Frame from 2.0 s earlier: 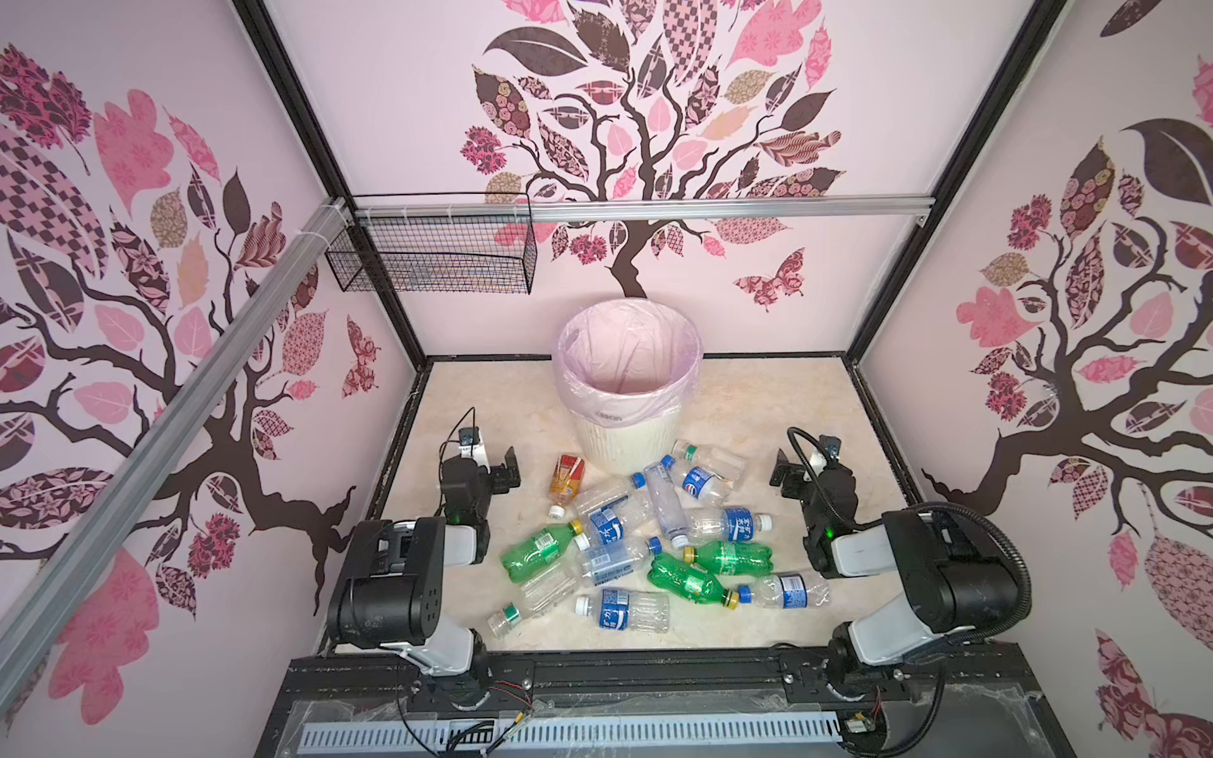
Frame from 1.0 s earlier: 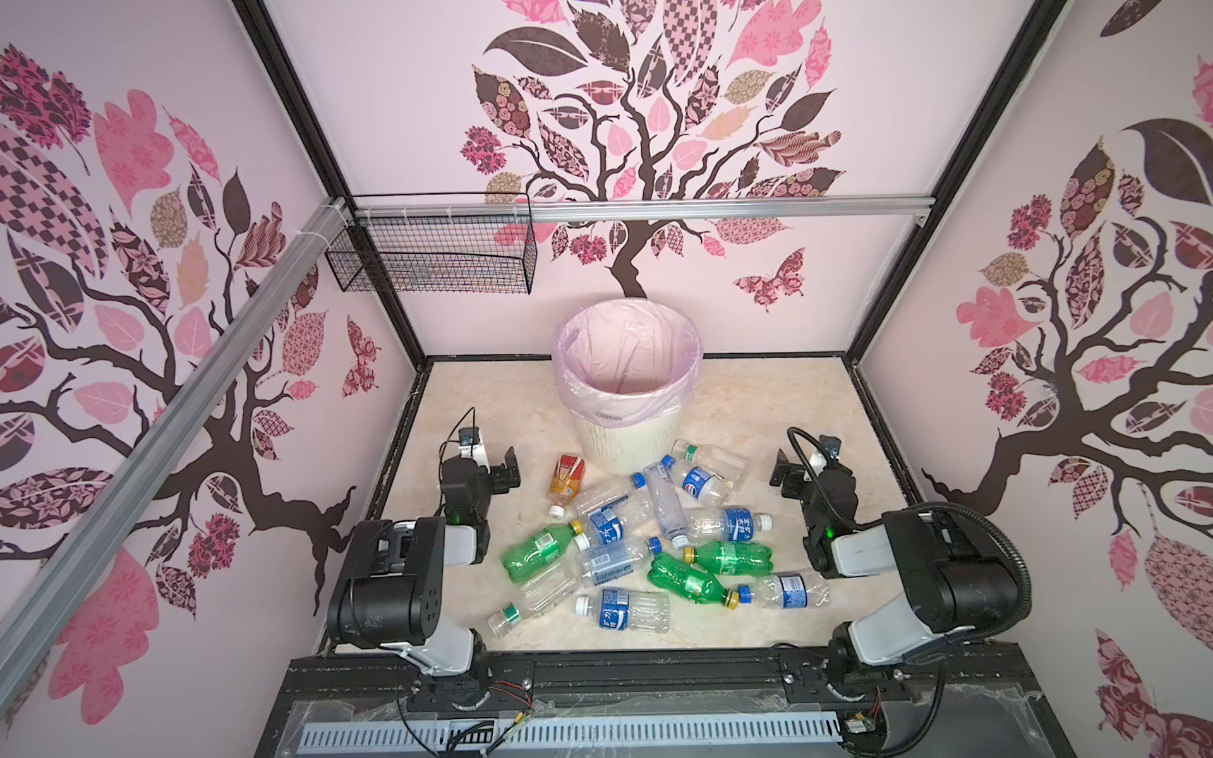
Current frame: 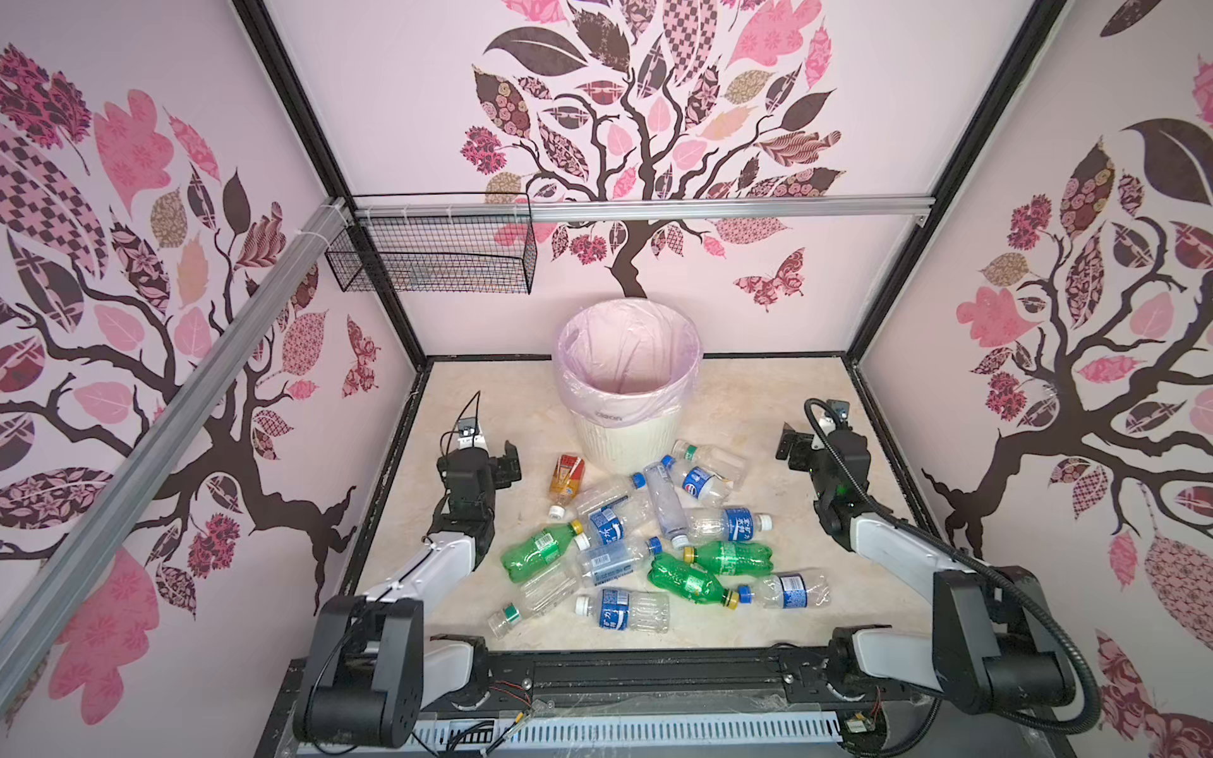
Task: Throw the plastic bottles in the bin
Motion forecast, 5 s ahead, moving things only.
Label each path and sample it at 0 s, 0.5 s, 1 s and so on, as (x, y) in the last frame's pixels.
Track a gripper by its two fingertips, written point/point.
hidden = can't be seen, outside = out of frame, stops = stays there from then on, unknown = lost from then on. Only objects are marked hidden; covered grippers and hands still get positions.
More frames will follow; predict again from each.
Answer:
clear bottle with green neck band: (713, 460) (713, 460) (713, 460) (713, 460) (716, 459) (728, 451) (743, 445) (777, 398) (734, 374) (648, 343) hidden
robot's left gripper: (458, 449)/(506, 441) (450, 423)/(503, 412) (472, 444)/(525, 447) (475, 451)/(528, 459) (474, 453)/(528, 462) (474, 454)/(527, 463) (471, 453)/(525, 461) (468, 451)/(522, 455) (467, 456)/(521, 460) (472, 461)/(524, 463) (503, 466)/(548, 469)
robot's right gripper: (784, 425)/(833, 431) (738, 420)/(782, 410) (722, 462)/(759, 447) (713, 466)/(742, 452) (708, 468)/(733, 454) (715, 458)/(738, 449) (732, 453)/(755, 449) (770, 399)/(798, 395) (748, 373)/(769, 363) (684, 363)/(719, 349) (740, 401)/(786, 390)

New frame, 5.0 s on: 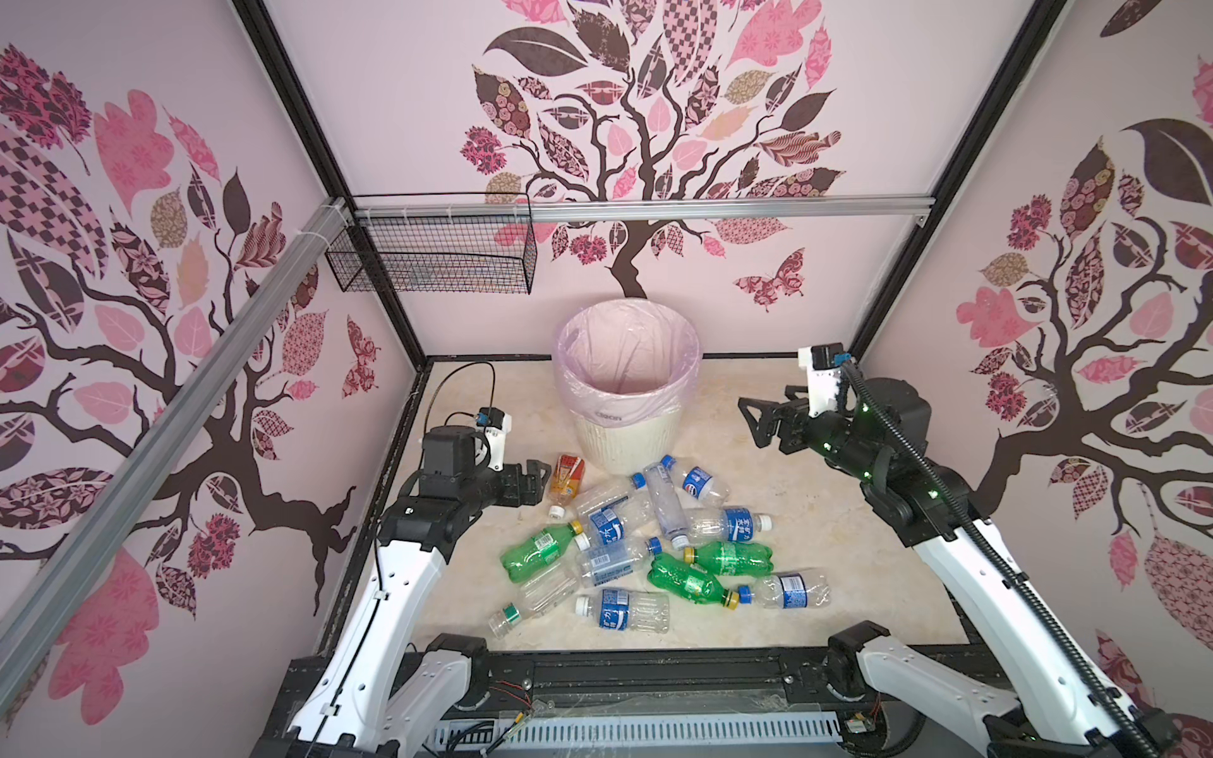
red and orange label bottle: (565, 481) (565, 481) (565, 481) (564, 481) (563, 481) (555, 480) (531, 455) (511, 444) (504, 440) (535, 416) (644, 375)
robot's left gripper: (503, 466)/(548, 469) (509, 467)/(552, 469) (525, 470)/(567, 471) (541, 473)/(579, 474) (543, 481)/(578, 481) (545, 482)/(569, 481) (521, 457)/(546, 454) (506, 437)/(533, 435) (492, 444)/(522, 451) (535, 378)/(563, 387) (558, 348)/(607, 358)
robot's right gripper: (740, 401)/(786, 390) (745, 451)/(789, 443) (739, 461)/(778, 454) (739, 463)/(776, 456) (740, 466)/(778, 458) stops

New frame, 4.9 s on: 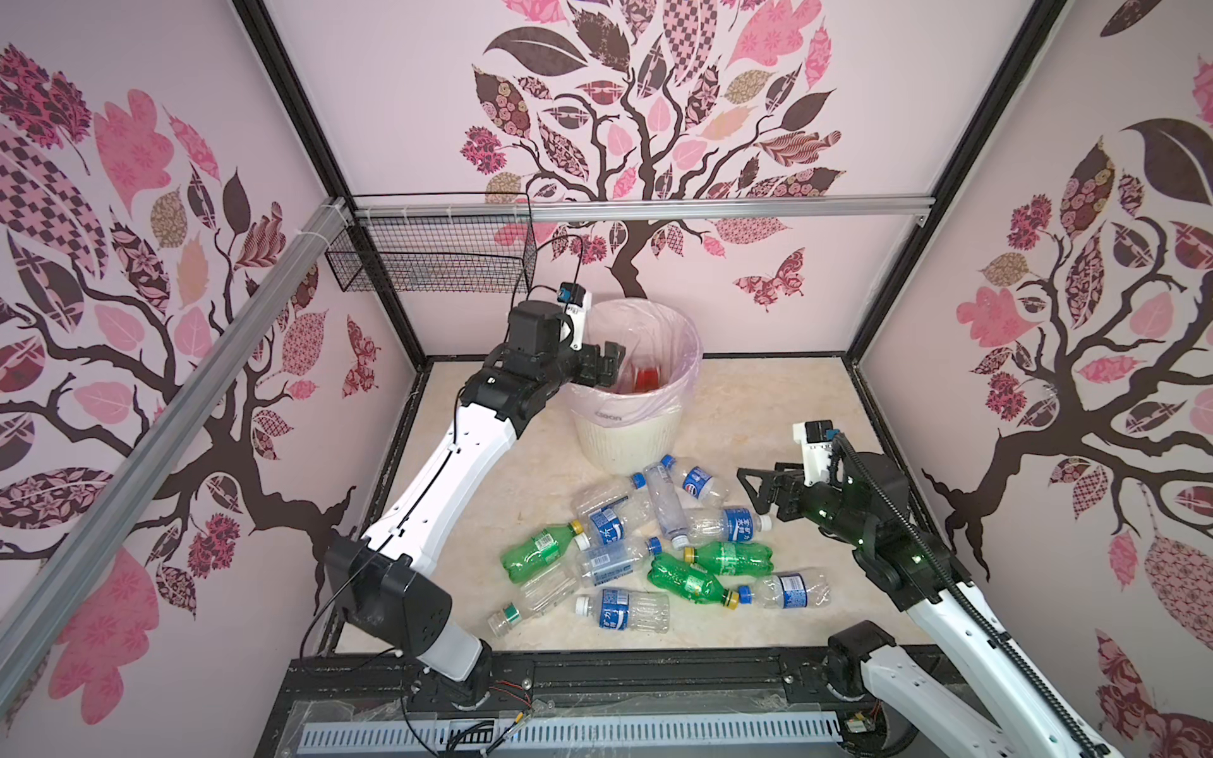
blue-label bottle with blue cap: (697, 481) (697, 481) (697, 481) (697, 481) (696, 483) (699, 479) (707, 475) (718, 469) (736, 444) (761, 424) (776, 429)
robot's left gripper: (572, 339)/(619, 348) (494, 377)/(551, 388) (491, 454)/(543, 461) stops
robot's right gripper: (739, 472)/(775, 466) (733, 477)/(771, 473) (729, 467)/(769, 463) (706, 467)/(742, 462) (694, 474)/(724, 468) (687, 480)/(715, 474) (692, 482)/(717, 476) (700, 476)/(722, 471) (717, 449)/(739, 446) (744, 424)/(767, 419) (762, 443)/(783, 434)

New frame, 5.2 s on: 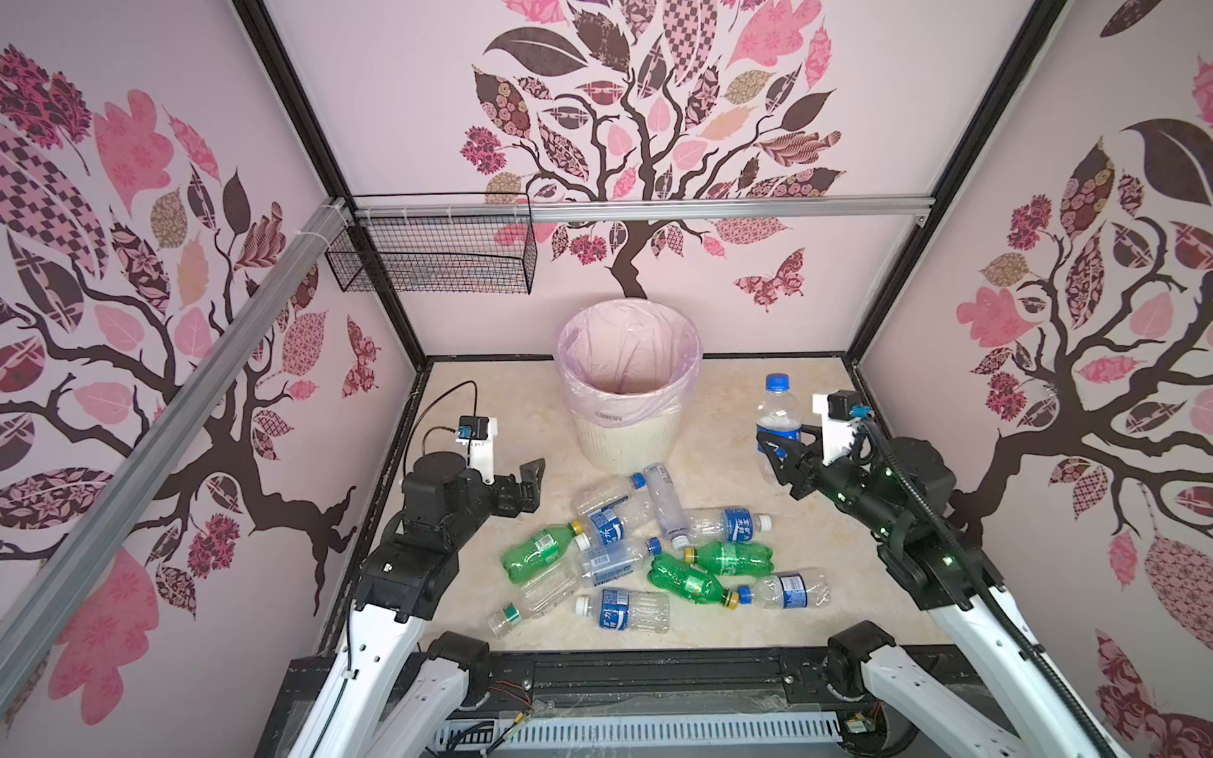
blue-label bottle with blue cap: (779, 432) (689, 353) (627, 396) stops
green bottle with yellow cap: (540, 551) (540, 551) (540, 551) (540, 551) (540, 551) (540, 551) (531, 547) (530, 542) (520, 521) (510, 498) (508, 455)
robot's left gripper: (491, 457)/(543, 462) (492, 457)/(543, 462) (502, 458)/(551, 472) (514, 475)/(558, 498) (527, 499)/(564, 528) (528, 516)/(559, 544) (529, 528)/(553, 552) (531, 525)/(550, 544) (527, 507)/(548, 527) (502, 467)/(531, 482) (488, 448)/(522, 461)
robot's right gripper: (757, 432)/(776, 423) (655, 323)/(686, 311) (726, 381)/(767, 370) (746, 449)/(790, 449) (751, 443)/(795, 444) (753, 440)/(798, 441) (753, 440)/(798, 441) (754, 440)/(799, 441) (754, 440)/(799, 441) (752, 442)/(797, 443) (747, 447)/(791, 447)

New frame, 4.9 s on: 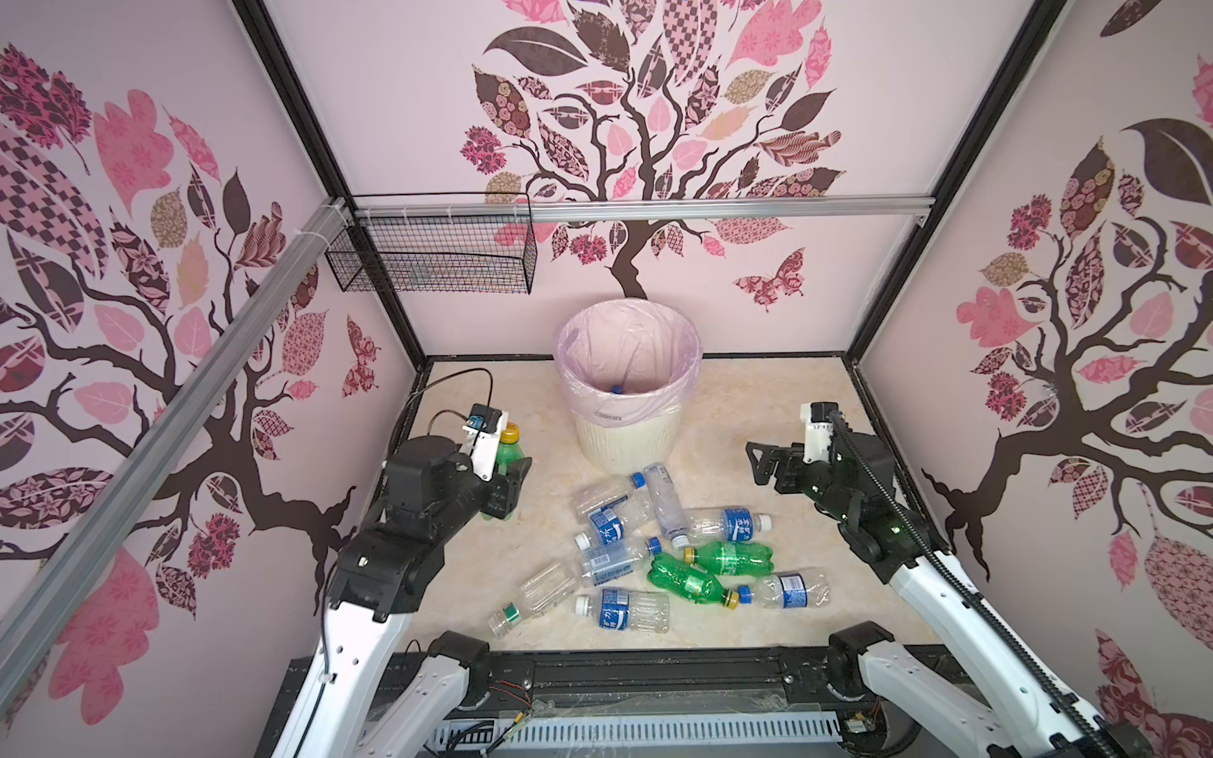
green bottle with yellow cap: (504, 474) (520, 403) (585, 349) (624, 391) stops
blue-label bottle with white cap: (726, 523) (726, 523) (726, 523) (726, 523) (726, 523) (726, 523) (723, 515) (720, 499) (724, 482) (729, 477) (742, 460)
robot's left gripper: (494, 448)/(527, 461) (491, 429)/(526, 444) (599, 266)/(645, 287) (493, 352)/(552, 374) (475, 447)/(531, 459) stops
robot's right gripper: (748, 445)/(791, 446) (747, 448)/(790, 449) (750, 450)/(793, 451) (748, 457)/(792, 459) (740, 481)/(782, 487) (727, 511)/(766, 524) (714, 519)/(749, 536) (703, 496)/(737, 512) (707, 476)/(737, 488) (715, 473)/(741, 479) (728, 471)/(754, 474)

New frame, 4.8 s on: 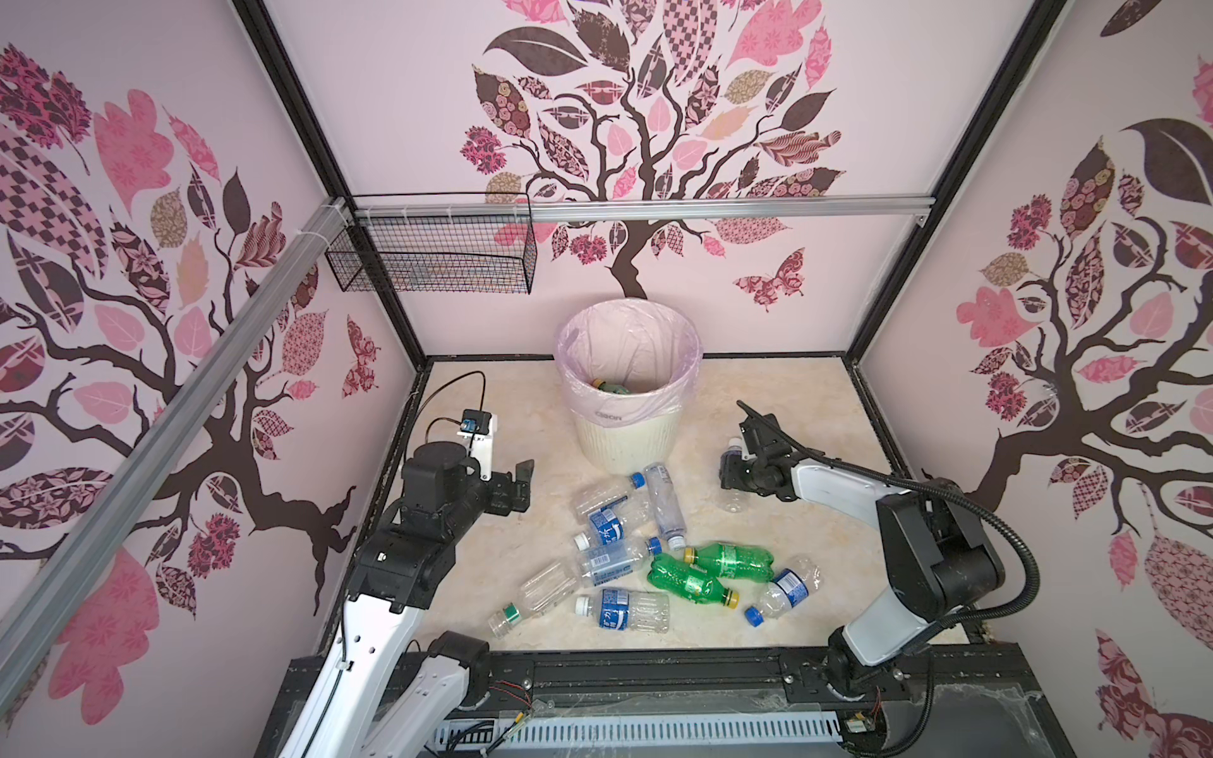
blue-label bottle with white cap: (734, 476) (754, 438) (779, 425) (779, 396) (650, 393) (614, 399) stops
robot's left gripper: (476, 454)/(531, 464) (474, 454)/(529, 461) (472, 453)/(528, 460) (469, 454)/(525, 461) (470, 457)/(526, 461) (474, 459)/(529, 464) (482, 459)/(536, 468) (494, 459)/(546, 472) stops
robot's right gripper: (722, 474)/(748, 477) (738, 439)/(764, 441) (770, 421)/(794, 418) (765, 398)/(787, 392) (652, 316)/(682, 310) (723, 381)/(764, 373) (735, 461)/(774, 455) (729, 511)/(756, 477) (729, 562)/(742, 526) (726, 571)/(738, 537) (725, 575)/(737, 541)

